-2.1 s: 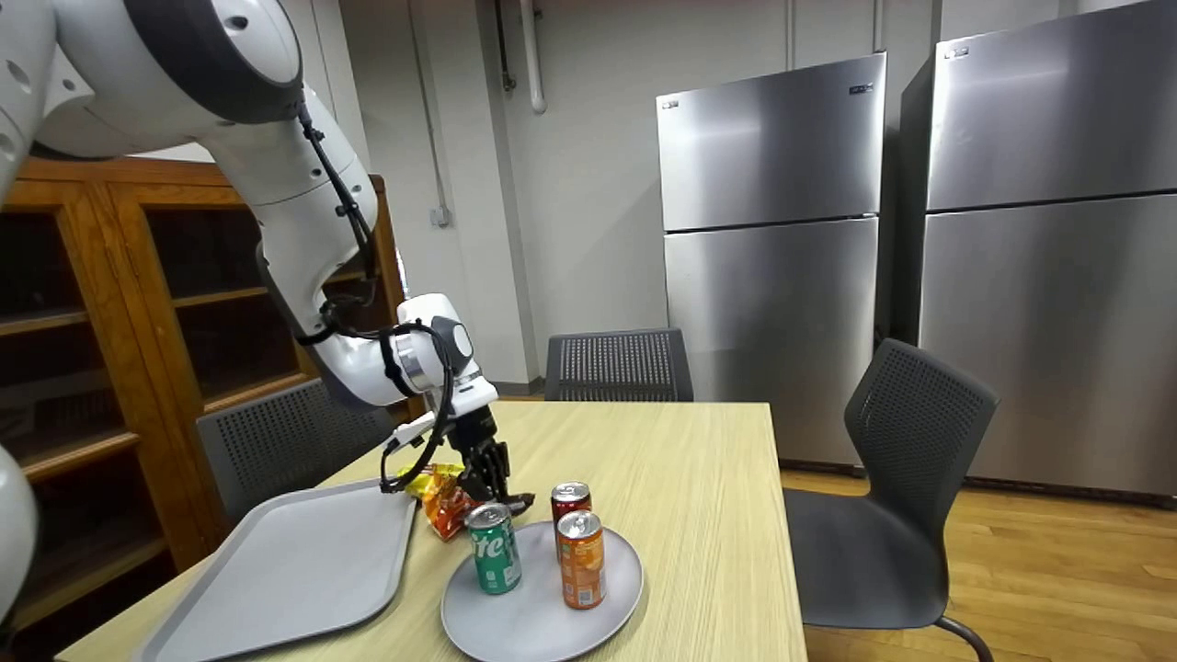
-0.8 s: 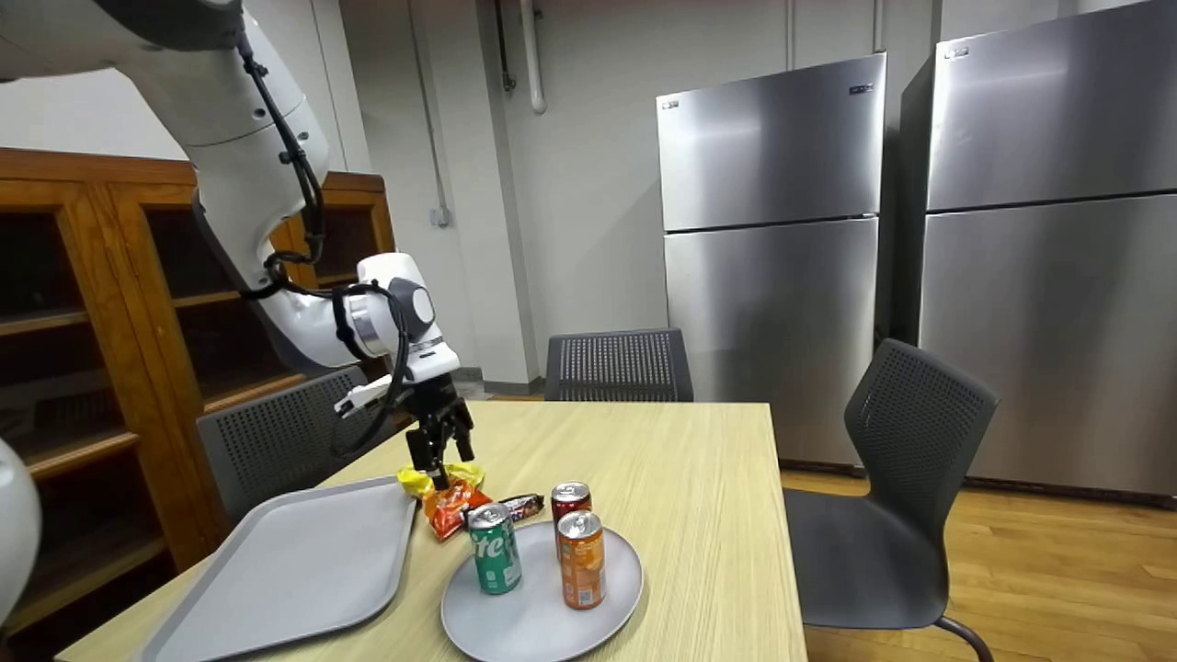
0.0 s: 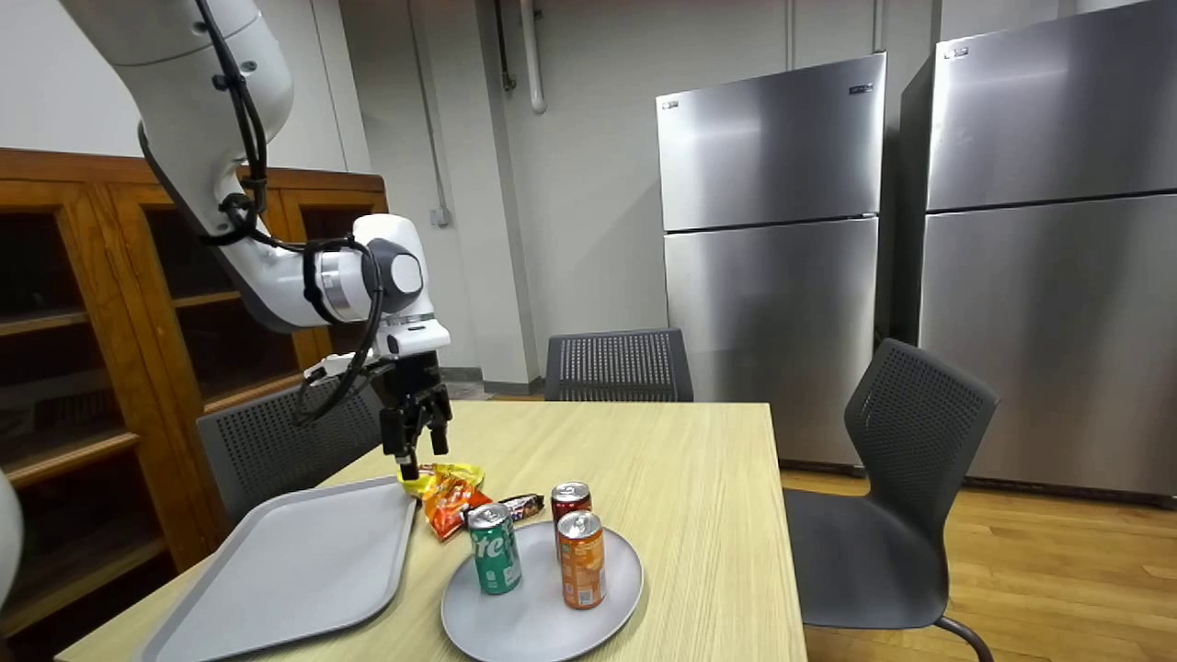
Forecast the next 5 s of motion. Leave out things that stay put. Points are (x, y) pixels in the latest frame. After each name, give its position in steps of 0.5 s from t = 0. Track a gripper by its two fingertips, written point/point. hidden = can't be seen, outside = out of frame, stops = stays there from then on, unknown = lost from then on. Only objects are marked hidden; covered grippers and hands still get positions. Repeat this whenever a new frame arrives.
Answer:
gripper: (417, 477)/(441, 454) (415, 479)/(439, 455) (415, 479)/(439, 455) (426, 479)/(449, 453) (453, 488)/(477, 460) (460, 500)/(486, 471) (448, 522)/(479, 490) (452, 532)/(485, 497) (461, 534)/(497, 498) stops

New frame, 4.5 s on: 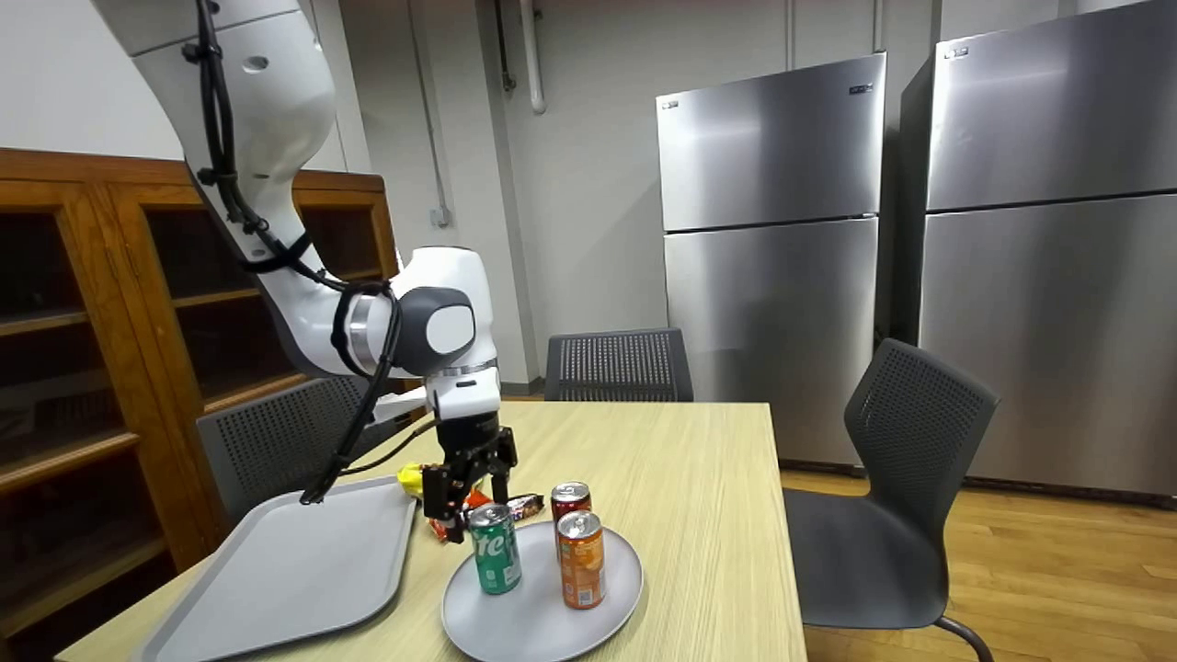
green Sprite can: (495, 550) (494, 549) (493, 548) (493, 548) (493, 548) (493, 548) (493, 548) (490, 547) (475, 534) (449, 509) (418, 491)
gripper: (460, 540)/(499, 503) (463, 539)/(502, 502) (467, 532)/(504, 494) (468, 532)/(505, 495) (472, 536)/(508, 499) (474, 541)/(510, 505) (475, 548)/(508, 514) (478, 547)/(501, 522) (464, 535)/(483, 511) (440, 511)/(455, 487) (409, 493)/(421, 470)

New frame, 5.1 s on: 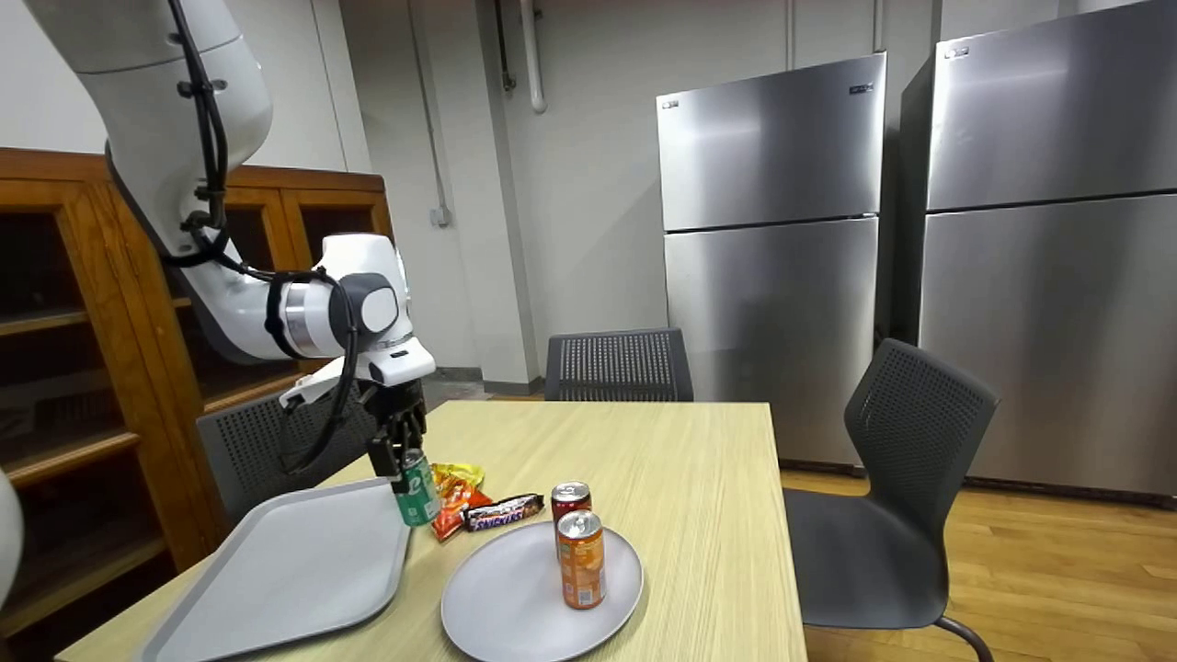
green Sprite can: (414, 489) (395, 484) (376, 479) (357, 475) (336, 478) (314, 481) (303, 485) (302, 490) stops
gripper: (406, 490)/(417, 467) (390, 476)/(396, 455) (379, 471)/(378, 453) (360, 471)/(352, 456) (337, 472)/(323, 459) (323, 475)/(304, 465) (313, 477)/(290, 470) (316, 479)/(290, 475) (327, 469)/(289, 465) (343, 444)/(302, 440) (368, 420)/(325, 419)

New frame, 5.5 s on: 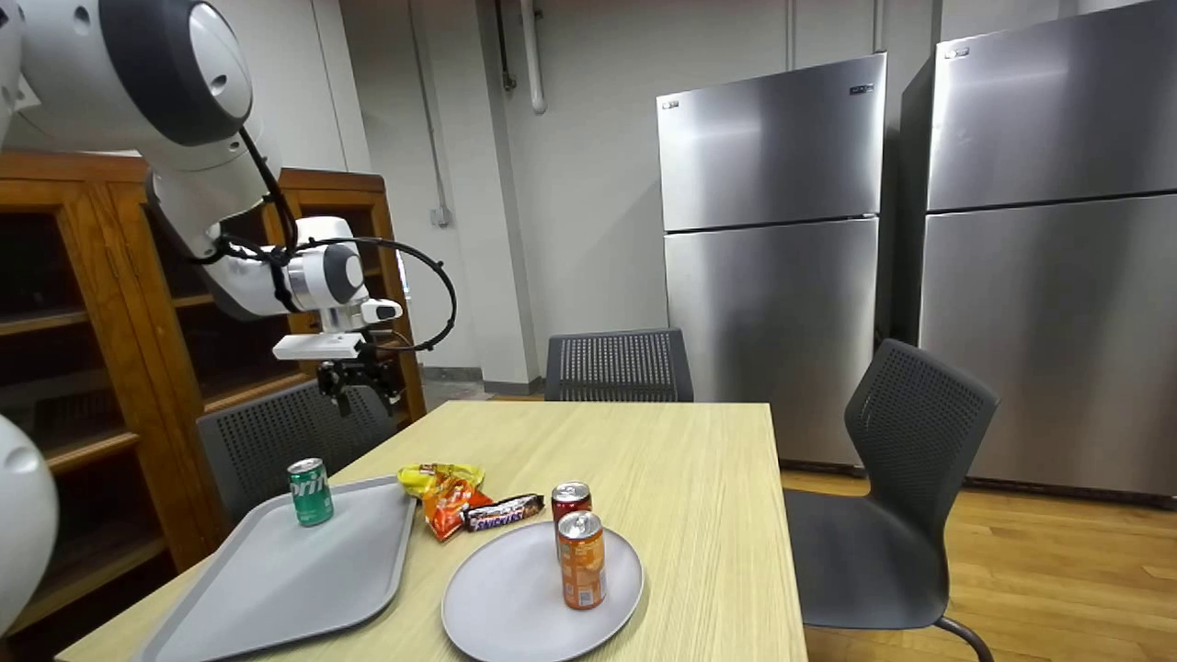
gripper: (394, 413)/(350, 414) (421, 407)/(378, 410) (452, 403)/(410, 405) (484, 401)/(443, 402) (527, 400)/(485, 400) (588, 397)/(541, 398) (620, 411)/(569, 409) (622, 435)/(569, 433) (613, 455)/(557, 453) (606, 475)/(549, 472) (598, 490)/(540, 487)

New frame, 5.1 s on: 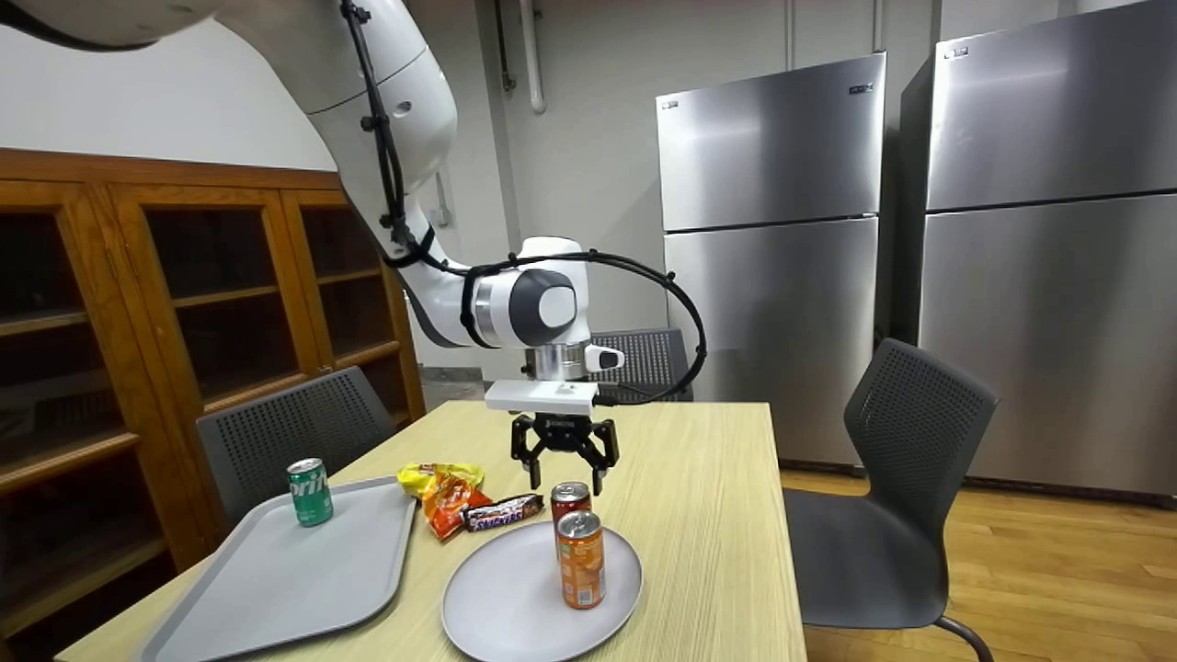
dark red Dr Pepper can: (574, 524) (574, 524) (574, 524) (573, 524) (570, 523) (568, 519) (544, 496) (519, 472) (489, 453) (445, 449) (402, 452)
gripper: (597, 492)/(539, 488) (594, 503)/(535, 499) (590, 504)/(532, 500) (591, 505)/(533, 501) (585, 511)/(544, 508) (586, 507)/(549, 505) (577, 486)/(540, 485) (545, 454)/(509, 456) (504, 439)/(468, 442) (461, 434)/(425, 440) (419, 436)/(382, 443)

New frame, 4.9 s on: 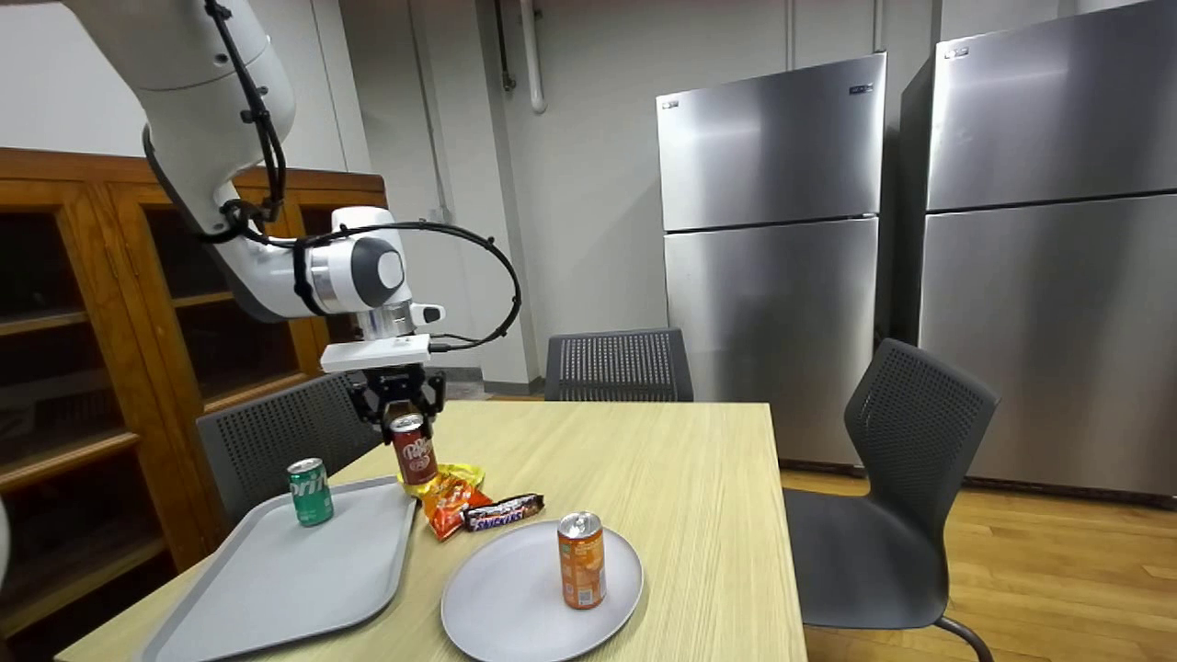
dark red Dr Pepper can: (414, 451) (373, 456) (344, 466) (336, 480) (345, 488) (353, 490) stops
gripper: (430, 435)/(394, 442) (388, 439)/(350, 446) (361, 448)/(321, 456) (353, 463)/(314, 472) (363, 471)/(326, 480) (372, 473)/(336, 482) (382, 456)/(329, 469) (394, 429)/(342, 442) (430, 406)/(380, 416) (482, 394)/(431, 403) (531, 394)/(480, 401)

